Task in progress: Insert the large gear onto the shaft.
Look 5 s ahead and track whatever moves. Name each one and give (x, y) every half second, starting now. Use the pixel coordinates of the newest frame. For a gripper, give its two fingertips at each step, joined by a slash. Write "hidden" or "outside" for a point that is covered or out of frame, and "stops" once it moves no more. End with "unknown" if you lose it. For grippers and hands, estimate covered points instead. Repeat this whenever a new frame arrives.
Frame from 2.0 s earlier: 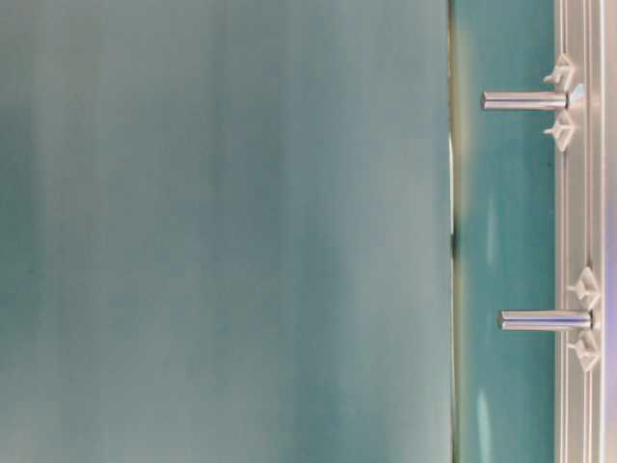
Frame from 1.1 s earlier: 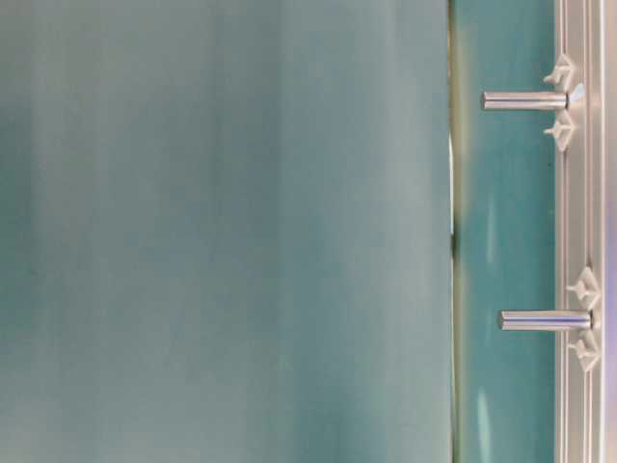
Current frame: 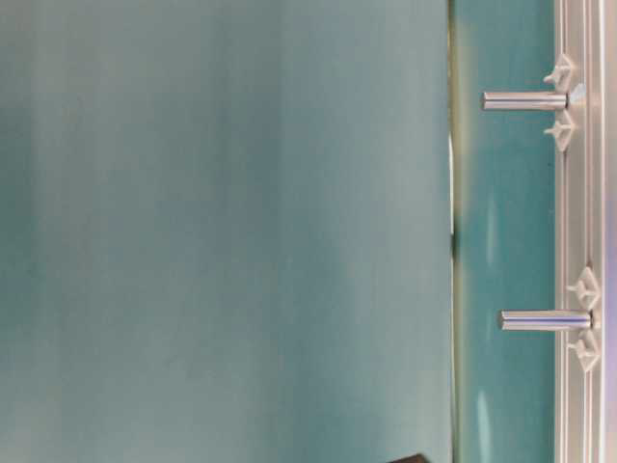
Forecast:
robot's left gripper: outside (481, 413)/(483, 416) (555, 367)/(558, 369) outside outside outside outside outside outside outside outside

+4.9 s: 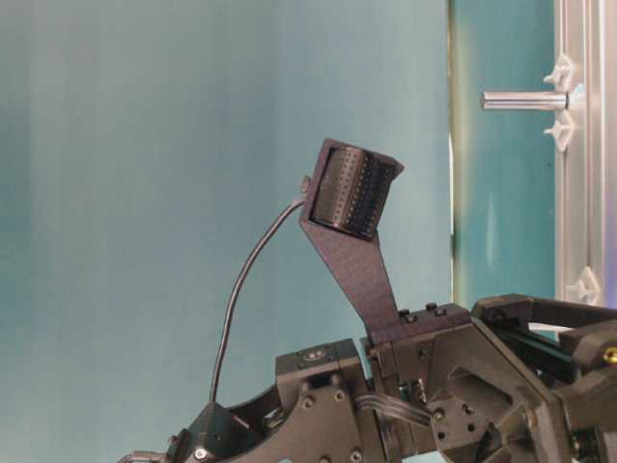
large blue gear: hidden hidden hidden hidden hidden hidden (608, 319) (562, 282) (477, 228) (429, 169) (437, 114)
robot's left gripper: outside outside outside outside outside outside (590, 287)/outside (473, 237)/(525, 255) (383, 189)/(413, 205) (376, 141)/(406, 154) (378, 85)/(411, 90)

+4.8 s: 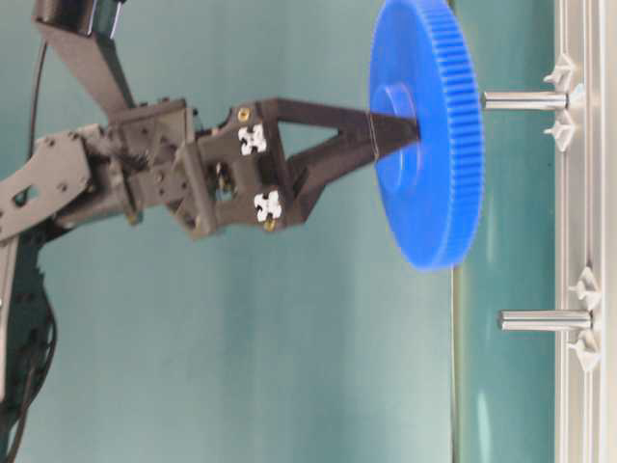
large blue gear: (427, 125) (453, 97) (477, 87) (487, 97) (487, 99) (487, 99) (486, 99) (486, 99) (487, 99) (525, 99) (550, 99)
robot's left gripper: (365, 110)/(394, 115) (402, 78)/(437, 83) (419, 69)/(456, 73) (434, 82)/(472, 86) (434, 92)/(470, 98) (434, 89)/(470, 93) (434, 86)/(470, 89) (434, 86)/(471, 87) (433, 87)/(472, 87) (415, 80)/(453, 71) (399, 73)/(434, 61)

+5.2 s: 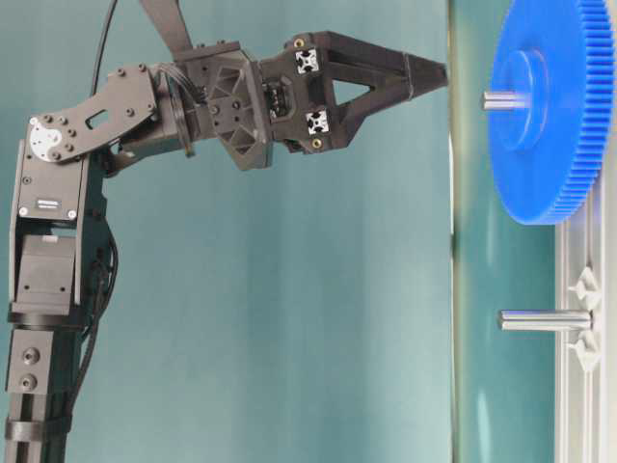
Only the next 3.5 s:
robot's left gripper: (399, 73)/(434, 61) (398, 72)/(432, 52) (358, 82)/(384, 58) (326, 109)/(344, 82) (301, 134)/(310, 106) (292, 157)/(296, 131) (286, 204)/(284, 186) (296, 237)/(297, 226)

